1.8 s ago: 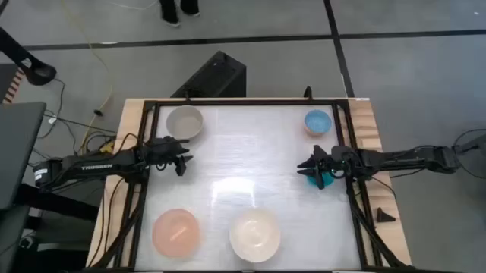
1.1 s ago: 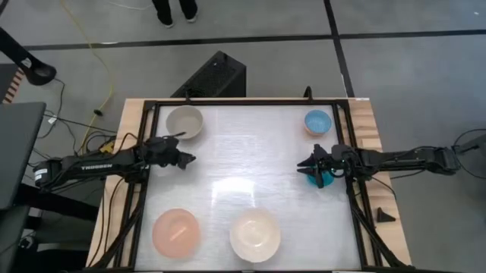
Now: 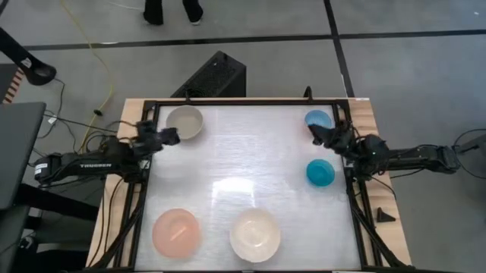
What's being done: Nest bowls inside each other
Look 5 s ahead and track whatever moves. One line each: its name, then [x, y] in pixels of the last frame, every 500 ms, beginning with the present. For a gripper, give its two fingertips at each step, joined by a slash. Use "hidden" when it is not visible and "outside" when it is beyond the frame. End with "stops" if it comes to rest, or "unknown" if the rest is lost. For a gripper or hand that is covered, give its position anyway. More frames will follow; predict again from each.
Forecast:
pink bowl: [176, 233] [176, 233] [176, 233] [176, 233] [176, 233] [176, 233] [176, 233] [176, 233] [180, 229] [198, 206] [219, 181]
robot's left gripper: [175, 129]/[167, 131] [135, 141]/[122, 149] [181, 182]/[178, 190] [173, 203]/[172, 213] [179, 197]/[179, 206] [176, 174]/[177, 182] [174, 157]/[175, 165] [163, 202]/[162, 209] [179, 220]/[180, 228] [209, 200]/[212, 207] [227, 169]/[230, 174]
robot's right gripper: [309, 125]/[305, 125] [301, 129]/[296, 123] [269, 169]/[267, 161] [264, 175]/[262, 168] [237, 207]/[235, 202] [204, 217]/[204, 212] [195, 216]/[197, 210] [197, 214]/[199, 209] [225, 175]/[229, 169] [246, 168]/[250, 162] [246, 177]/[249, 170]

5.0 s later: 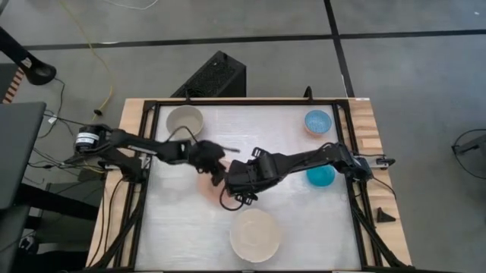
pink bowl: [219, 181] [219, 181] [219, 181] [219, 181] [221, 180] [224, 173] [228, 161] [236, 188] [248, 223] [248, 216] [244, 194]
cream bowl: [255, 235] [255, 235] [255, 235] [255, 235] [255, 235] [255, 235] [255, 235] [255, 235] [255, 236] [249, 219] [245, 196]
robot's left gripper: [227, 169]/[230, 174] [213, 139]/[214, 144] [181, 136]/[180, 141] [177, 138]/[176, 142] [182, 140]/[182, 144] [183, 138]/[183, 142] [183, 138]/[183, 142] [183, 140]/[182, 145] [183, 139]/[183, 144] [183, 143]/[182, 149] [183, 146]/[182, 152]
robot's right gripper: [246, 177]/[249, 170] [223, 192]/[225, 184] [219, 200]/[220, 194] [232, 198]/[231, 191] [235, 196]/[233, 189] [225, 195]/[224, 191] [225, 182]/[224, 181] [241, 193]/[241, 193] [253, 252]/[253, 251] [246, 242]/[246, 241] [236, 206]/[237, 205]

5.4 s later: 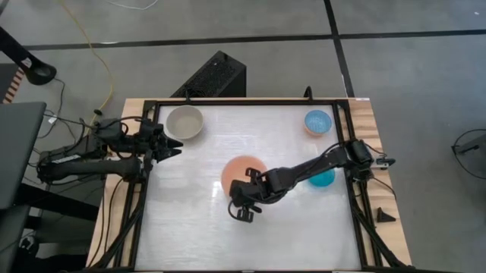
gray bowl: [185, 122] [185, 122] [185, 122] [185, 122] [185, 122] [185, 122] [185, 122] [185, 122] [188, 123] [217, 132] [241, 146]
robot's left gripper: [183, 145]/[182, 151] [183, 145]/[182, 150] [183, 145]/[182, 151] [183, 145]/[182, 151] [183, 144]/[182, 150] [185, 149]/[184, 154] [197, 141]/[201, 147] [197, 127]/[202, 132] [203, 137]/[204, 139] [218, 150]/[218, 150] [240, 165]/[240, 165]
robot's right gripper: [238, 198]/[238, 197] [238, 202]/[239, 195] [228, 199]/[231, 190] [240, 193]/[240, 192] [243, 197]/[244, 197] [254, 168]/[257, 165] [291, 160]/[293, 157] [296, 159]/[297, 157] [310, 146]/[311, 144] [312, 144]/[313, 141] [312, 148]/[313, 146]

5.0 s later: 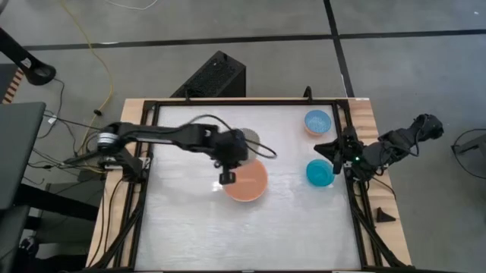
gray bowl: [241, 146] [244, 154] [247, 161] [247, 167] [247, 174] [245, 176] stops
robot's left gripper: [240, 165]/[240, 165] [250, 178]/[250, 178] [247, 179]/[247, 179] [249, 188]/[249, 188] [247, 195]/[247, 195] [249, 196]/[249, 199] [249, 190]/[250, 201] [238, 139]/[240, 149] [221, 134]/[222, 141] [220, 136]/[219, 141] [219, 133]/[218, 138]
robot's right gripper: [312, 148]/[313, 146] [315, 154]/[316, 152] [316, 156]/[317, 153] [318, 155]/[319, 153] [322, 157]/[322, 154] [322, 156]/[322, 154] [322, 157]/[322, 155] [314, 162]/[314, 160] [320, 143]/[323, 139] [313, 139]/[319, 134] [309, 135]/[316, 130]

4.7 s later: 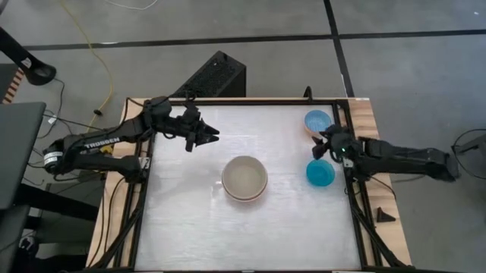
light blue and orange bowl: [317, 123] [317, 123] [311, 123] [300, 124] [287, 129] [268, 146] [249, 164] [241, 173] [241, 175] stops
robot's left gripper: [219, 133]/[218, 138] [219, 133]/[218, 138] [219, 133]/[218, 138] [219, 133]/[218, 138] [219, 134]/[218, 139] [218, 133]/[218, 138] [217, 121]/[217, 125] [215, 121]/[213, 126] [210, 123]/[208, 128] [207, 125]/[205, 131] [207, 126]/[205, 132]
robot's right gripper: [312, 137]/[319, 132] [307, 131]/[314, 125] [309, 135]/[314, 131] [295, 129]/[296, 128] [273, 134]/[274, 133] [256, 154]/[256, 153] [246, 183]/[246, 181] [235, 190]/[235, 188] [235, 194]/[237, 189] [239, 181]/[246, 171] [272, 175]/[278, 171]

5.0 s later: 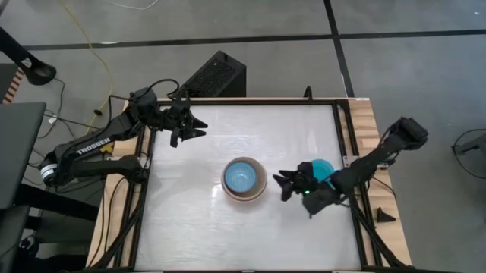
teal bowl: [320, 173] [320, 173] [320, 173] [305, 168] [280, 159] [264, 160] [254, 167] [244, 174] stops
robot's left gripper: [207, 126]/[205, 132] [207, 126]/[205, 131] [207, 124]/[206, 130] [207, 125]/[206, 130] [207, 125]/[206, 130] [207, 125]/[206, 130] [207, 125]/[206, 131] [207, 126]/[205, 132] [207, 127]/[205, 132] [207, 128]/[205, 134] [180, 124]/[177, 132]
robot's right gripper: [272, 175]/[278, 171] [304, 178]/[313, 174] [305, 184]/[314, 180] [303, 178]/[306, 178] [276, 165]/[277, 165] [260, 161]/[261, 161] [233, 197]/[233, 196] [234, 194]/[234, 193] [236, 188]/[237, 187] [232, 192]/[237, 183] [251, 160]/[258, 153]

